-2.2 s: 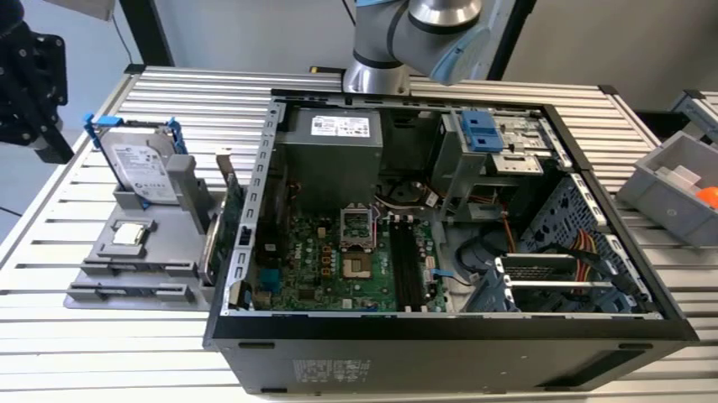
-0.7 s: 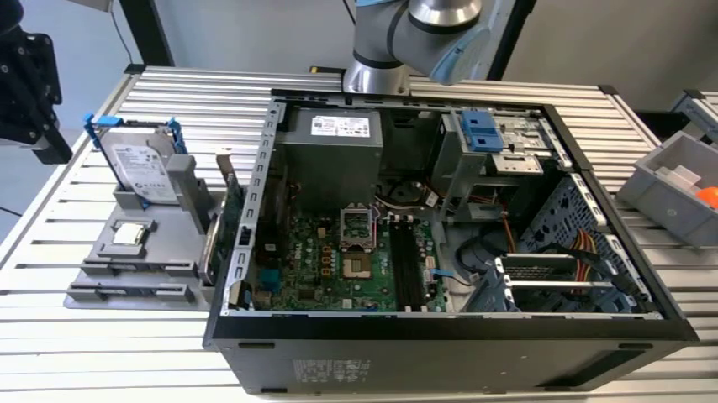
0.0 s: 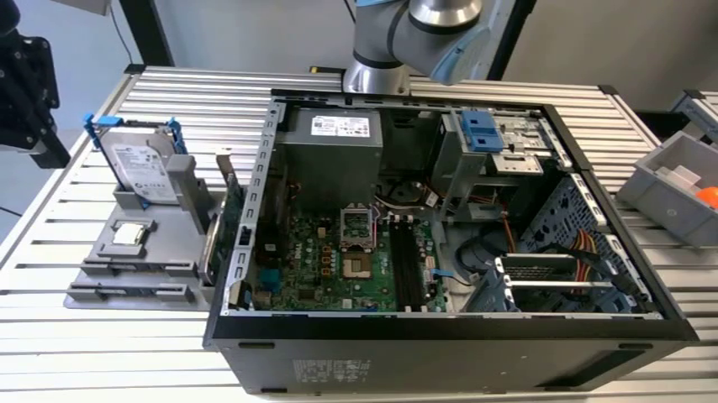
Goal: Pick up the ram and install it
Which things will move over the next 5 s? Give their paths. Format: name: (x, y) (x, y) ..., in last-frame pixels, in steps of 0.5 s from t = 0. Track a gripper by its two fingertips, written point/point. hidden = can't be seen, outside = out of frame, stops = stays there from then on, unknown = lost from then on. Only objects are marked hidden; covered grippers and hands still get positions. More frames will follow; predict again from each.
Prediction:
gripper: (56, 162)/(56, 162) (53, 166)/(53, 166) (52, 169)/(52, 169) (52, 169)/(52, 169) (52, 169)/(52, 169) (52, 169)/(52, 169) (52, 169)/(52, 169) (52, 169)/(52, 169) (52, 169)/(52, 169) (62, 128)/(24, 195) (62, 128)/(24, 195)

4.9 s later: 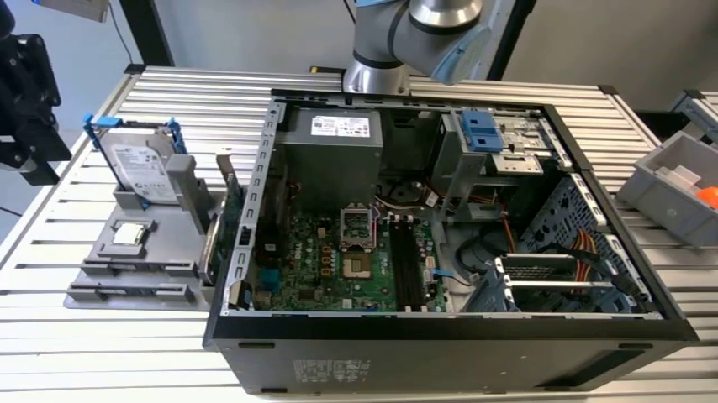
gripper: (62, 128)/(24, 195) (62, 128)/(24, 195) (63, 129)/(25, 196) (66, 131)/(26, 199) (68, 135)/(29, 202) (70, 138)/(32, 205) (73, 141)/(35, 208) (75, 143)/(34, 210) (77, 146)/(36, 213) (78, 150)/(38, 216) (81, 153)/(42, 220)

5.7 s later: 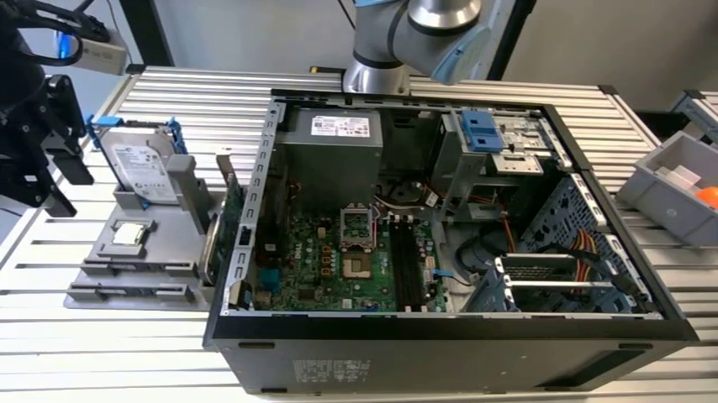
gripper: (84, 158)/(46, 225) (87, 162)/(50, 228) (91, 166)/(55, 232) (93, 169)/(57, 235) (93, 169)/(58, 235) (95, 171)/(60, 237) (97, 175)/(63, 240) (99, 178)/(66, 243) (101, 181)/(68, 246) (103, 184)/(71, 249) (105, 186)/(73, 251)

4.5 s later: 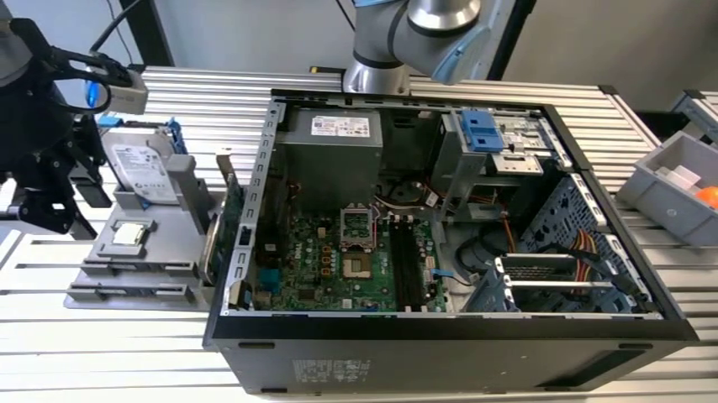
gripper: (103, 184)/(71, 249) (105, 186)/(73, 251) (106, 189)/(75, 254) (108, 191)/(77, 255) (108, 192)/(77, 256) (109, 193)/(78, 257) (111, 196)/(81, 260) (112, 199)/(83, 263) stops

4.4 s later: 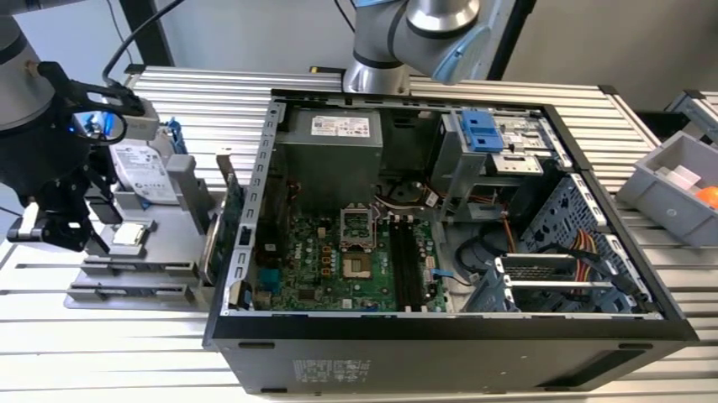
gripper: (114, 201)/(85, 264) (114, 201)/(85, 265) (115, 203)/(87, 266) (116, 205)/(88, 268) (117, 206)/(89, 269) (118, 208)/(90, 271) (119, 209)/(92, 272) (121, 212)/(93, 274) (122, 214)/(95, 277) (123, 217)/(96, 280) (125, 220)/(98, 282)

